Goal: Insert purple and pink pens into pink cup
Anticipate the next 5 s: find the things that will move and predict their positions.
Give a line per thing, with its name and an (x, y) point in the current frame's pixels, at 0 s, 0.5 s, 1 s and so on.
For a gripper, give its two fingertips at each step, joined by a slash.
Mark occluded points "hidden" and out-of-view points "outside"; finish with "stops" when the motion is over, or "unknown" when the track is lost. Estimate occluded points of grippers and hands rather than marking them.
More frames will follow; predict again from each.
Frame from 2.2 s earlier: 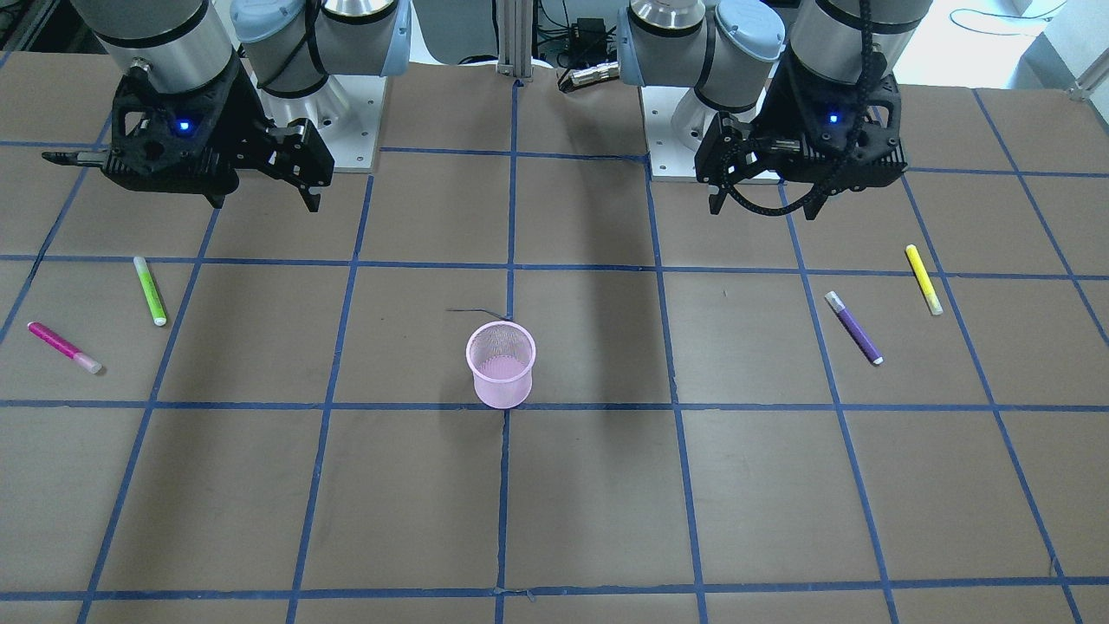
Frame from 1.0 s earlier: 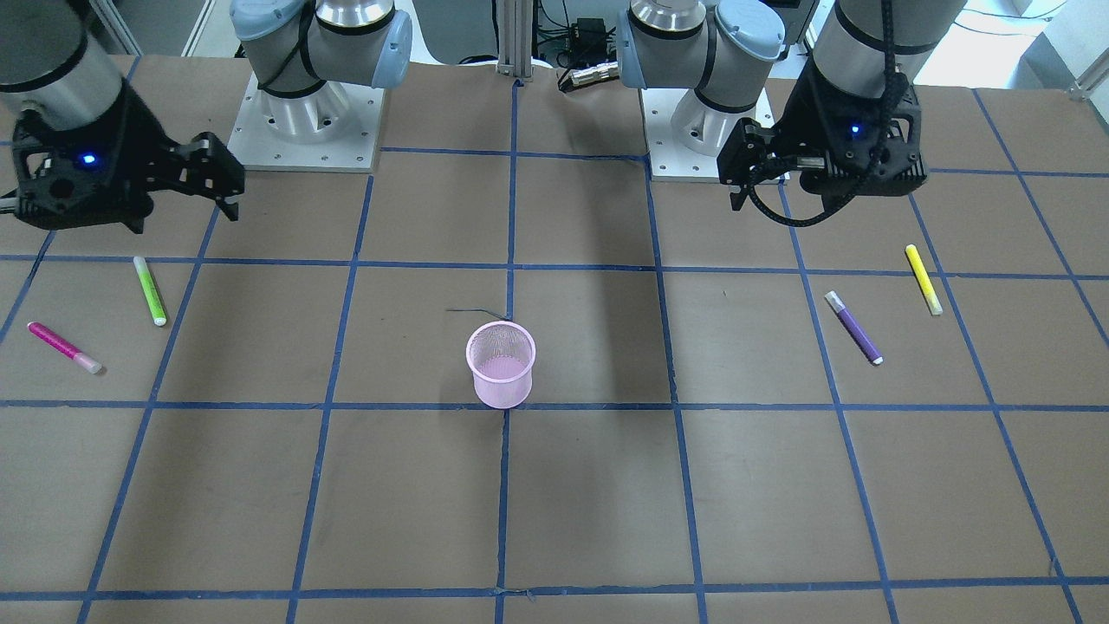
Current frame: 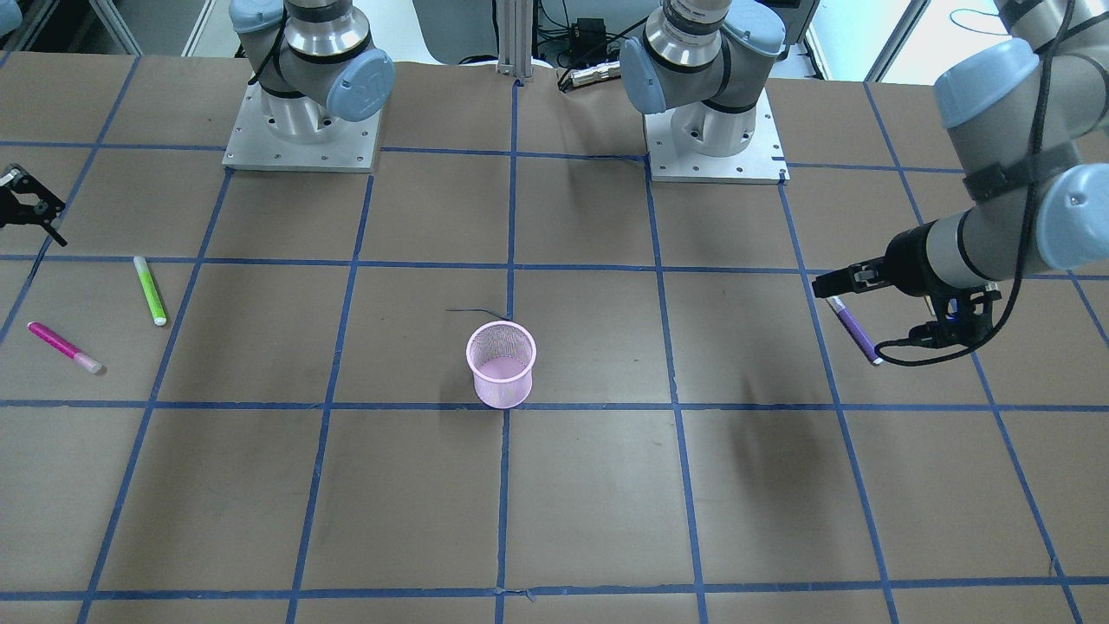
pink pen: (64, 347) (64, 347) (64, 347) (64, 347) (64, 347) (64, 347) (66, 338) (67, 329) (72, 326) (190, 323) (307, 321)
robot's left gripper: (870, 273)/(813, 285) (873, 318)/(824, 330) (883, 330)/(838, 341) (882, 333)/(837, 343) (881, 343)/(839, 352) (875, 343)/(837, 350) (866, 343)/(851, 345) (868, 344)/(859, 345) (874, 343)/(865, 345) (876, 337)/(867, 338) (868, 324)/(859, 325)
robot's right gripper: (60, 242)/outside (39, 271)/outside (46, 294)/(2, 346) (57, 301)/(16, 352) (51, 309)/(13, 356) (46, 315)/(22, 345) (39, 317)/(31, 328) (37, 298)/(28, 310) (33, 296)/(23, 309) (122, 304)/(110, 318) (260, 286)/(250, 300)

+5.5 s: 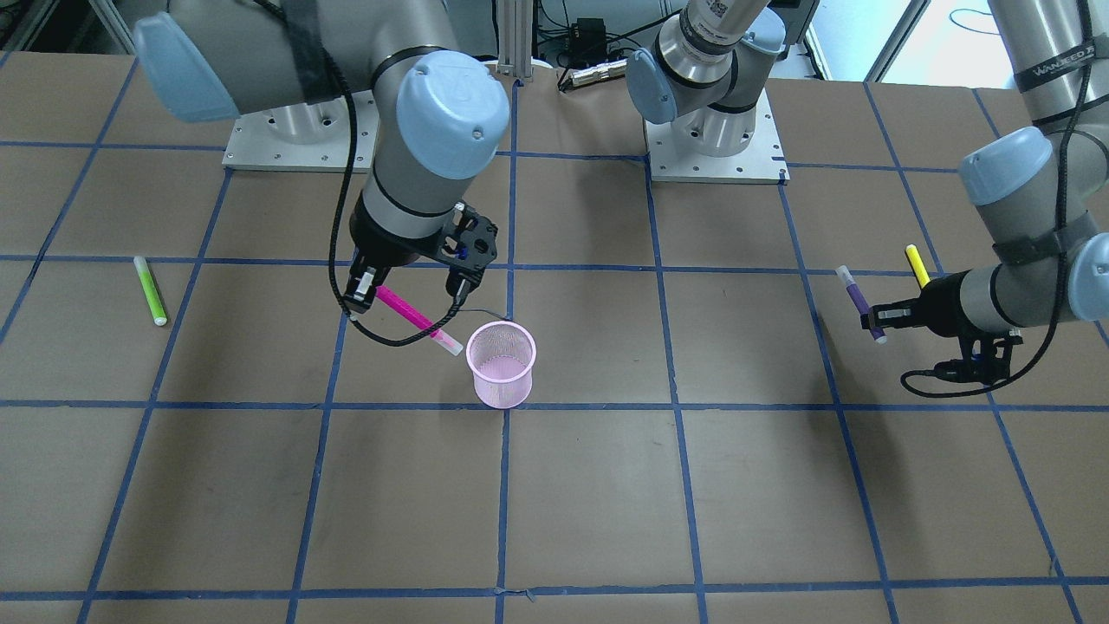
pink pen: (418, 319) (461, 325) (489, 333) (491, 344) (494, 354) stops
purple pen: (861, 303) (843, 325) (830, 341) (825, 344) (820, 348) (760, 339) (694, 330) (619, 339) (544, 350) (528, 352) (527, 352)
robot's left gripper: (871, 322)/(861, 323) (862, 328)/(852, 329) (836, 363)/(825, 363) (830, 365)/(819, 365) (832, 365)/(820, 364) (798, 353)/(786, 352) (714, 343)/(701, 342) (590, 348)/(576, 350) (551, 361)/(539, 364) stops
robot's right gripper: (359, 277)/(352, 290) (413, 274)/(409, 288) (426, 280)/(422, 293) (434, 291)/(431, 302) (425, 280)/(415, 314) (332, 255)/(267, 296) (303, 259)/(212, 262) (297, 261)/(208, 254) (300, 258)/(218, 242) stops

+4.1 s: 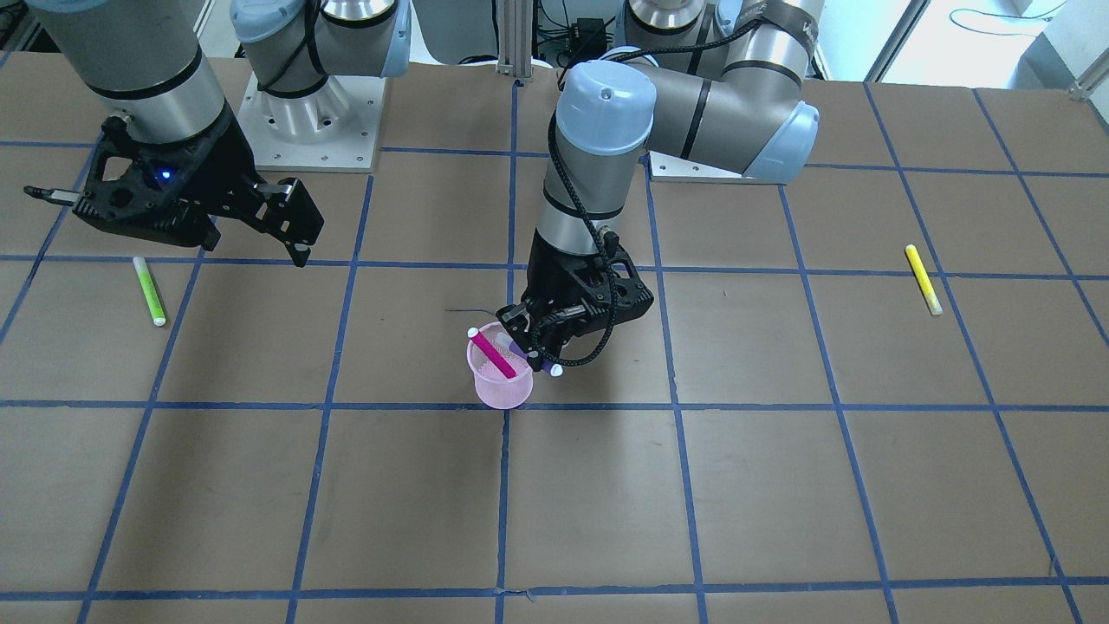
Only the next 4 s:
purple pen: (529, 352) (528, 352) (527, 352) (529, 354) (522, 357) (515, 361) stops
robot's left gripper: (547, 362)/(535, 366) (538, 360)/(527, 364) (546, 363)/(534, 368) (549, 364)/(537, 369) (545, 359)/(534, 364) (545, 359)/(532, 363) (554, 356)/(523, 367) (620, 364)/(566, 378) (727, 321)/(650, 326)

